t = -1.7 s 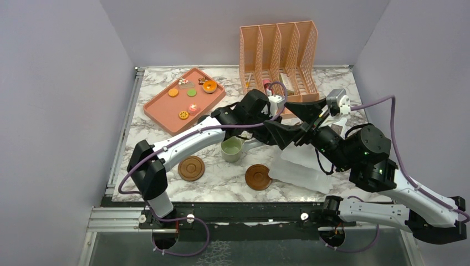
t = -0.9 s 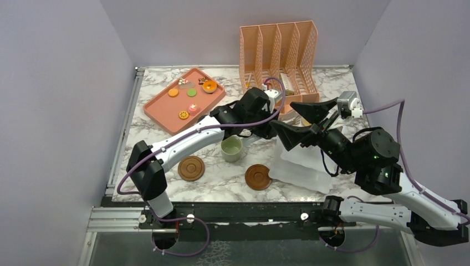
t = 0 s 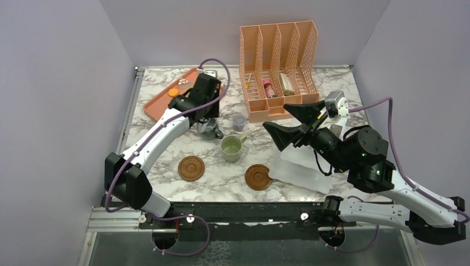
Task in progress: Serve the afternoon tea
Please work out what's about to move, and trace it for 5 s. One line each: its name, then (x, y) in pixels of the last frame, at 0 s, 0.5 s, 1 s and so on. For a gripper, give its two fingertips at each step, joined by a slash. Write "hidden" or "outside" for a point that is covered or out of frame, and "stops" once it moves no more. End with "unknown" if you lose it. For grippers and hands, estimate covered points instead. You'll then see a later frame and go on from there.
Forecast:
metal serving tongs: (211, 107) (190, 113) (181, 117) (181, 118) (181, 119) (181, 120) (180, 118) (181, 113) (202, 113) (232, 126) (251, 142)
patterned yellow biscuit: hidden hidden hidden hidden hidden hidden hidden hidden (222, 96) (251, 111) hidden
robot's left gripper: (207, 111)/(216, 111) (175, 120)/(184, 119) (175, 124)/(184, 124) (176, 127)/(185, 127) (175, 129)/(184, 129) (174, 129)/(183, 129) (174, 129)/(183, 129) (174, 121)/(182, 121) (190, 113)/(198, 112) (233, 128)/(240, 130) (248, 141)/(254, 145)

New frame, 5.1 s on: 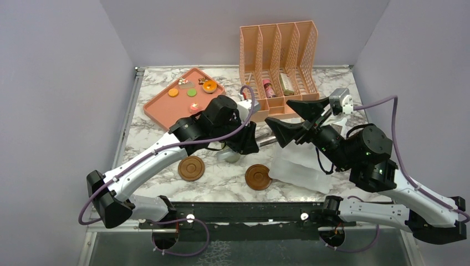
metal serving tongs: (253, 145) (267, 153) (280, 155) (288, 157) (291, 157) (288, 156) (280, 155) (261, 147) (231, 123) (197, 105) (173, 98)
patterned yellow biscuit: hidden (297, 148) (309, 151) (318, 153) (322, 154) (322, 157) (322, 159) (322, 159) (322, 159) (322, 159) hidden
robot's left gripper: (253, 146)/(258, 150) (263, 156)/(269, 161) (277, 156)/(282, 161) (286, 159)/(290, 164) (287, 159)/(293, 165) (285, 157)/(292, 164) (277, 155)/(283, 161) (259, 148)/(266, 154) (230, 123)/(239, 126) (192, 109)/(201, 109) (163, 107)/(172, 106)
robot's right gripper: (266, 117)/(286, 100) (268, 117)/(287, 100) (269, 116)/(288, 99) (269, 116)/(288, 99) (269, 117)/(288, 99) (269, 117)/(288, 99) (268, 117)/(288, 99) (265, 116)/(285, 99) (265, 117)/(284, 100) (259, 124)/(277, 106) (250, 131)/(268, 114)

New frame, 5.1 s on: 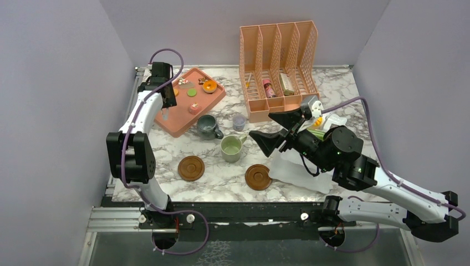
metal serving tongs: (167, 97) (171, 98) (173, 98) (173, 98) (174, 98) (174, 99) (175, 101) (175, 101) (182, 101) (196, 105) (232, 114)
plain orange cookie: (173, 93) hidden hidden hidden hidden hidden hidden hidden hidden (205, 89) (250, 97)
robot's left gripper: (161, 107)/(170, 105) (165, 106)/(174, 105) (167, 106)/(176, 104) (168, 105)/(177, 104) (169, 105)/(178, 104) (170, 104)/(178, 103) (171, 107)/(180, 106) (172, 108)/(179, 107) (169, 106)/(176, 104) (192, 106)/(200, 106) (229, 116)/(236, 118)
robot's right gripper: (250, 131)/(268, 114) (248, 132)/(265, 114) (248, 131)/(266, 114) (248, 131)/(265, 114) (248, 131)/(266, 113) (249, 130)/(266, 112) (249, 130)/(267, 112) (252, 130)/(270, 111) (254, 128)/(272, 110) (269, 117)/(290, 100) (273, 113)/(296, 98)

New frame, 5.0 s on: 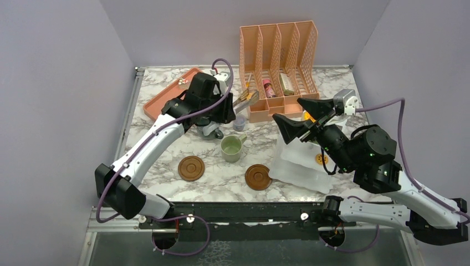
metal serving tongs: (231, 113) (246, 131) (257, 143) (269, 151) (275, 153) (274, 151) (268, 146) (252, 134) (218, 112) (195, 102) (192, 104)
plain orange cookie: (249, 96) (272, 117) hidden (299, 145) (304, 152) stops
robot's left gripper: (228, 115)/(235, 117) (246, 134)/(252, 137) (256, 146)/(262, 150) (264, 152)/(270, 157) (270, 155)/(276, 160) (270, 154)/(277, 161) (266, 148)/(273, 153) (254, 135)/(262, 139) (215, 111)/(224, 113) (189, 106)/(199, 106) (183, 109)/(193, 109)

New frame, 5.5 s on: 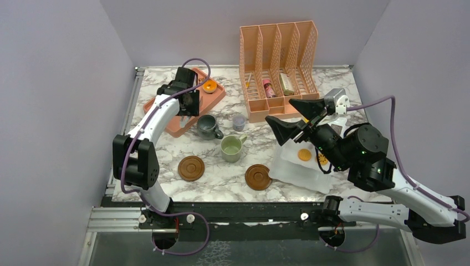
metal serving tongs: (189, 106) (187, 109) (186, 113) (185, 110) (189, 105) (207, 108) (232, 120) (253, 126) (268, 134) (275, 140) (278, 142)
small pink cake: hidden hidden hidden hidden (195, 92) (218, 90) (248, 103) (274, 111) hidden hidden hidden
robot's left gripper: (184, 115)/(194, 115) (182, 118)/(192, 118) (180, 121)/(189, 121) (180, 117)/(188, 117) (183, 109)/(191, 109) (204, 108)/(212, 109) (230, 120)/(237, 123) (248, 127)/(256, 130) (264, 139)/(271, 143) (269, 145)/(276, 149) (269, 145)/(276, 150)

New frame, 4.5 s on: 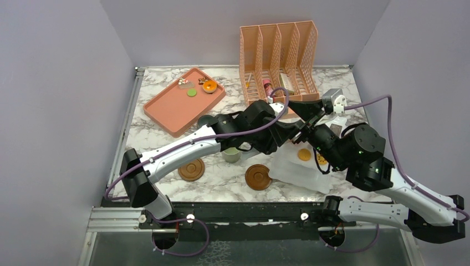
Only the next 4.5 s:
robot's right gripper: (265, 117)/(286, 101) (263, 117)/(284, 101) (265, 118)/(286, 101) (268, 119)/(288, 101) (268, 118)/(289, 101) (269, 117)/(289, 100) (271, 117)/(292, 100) stops

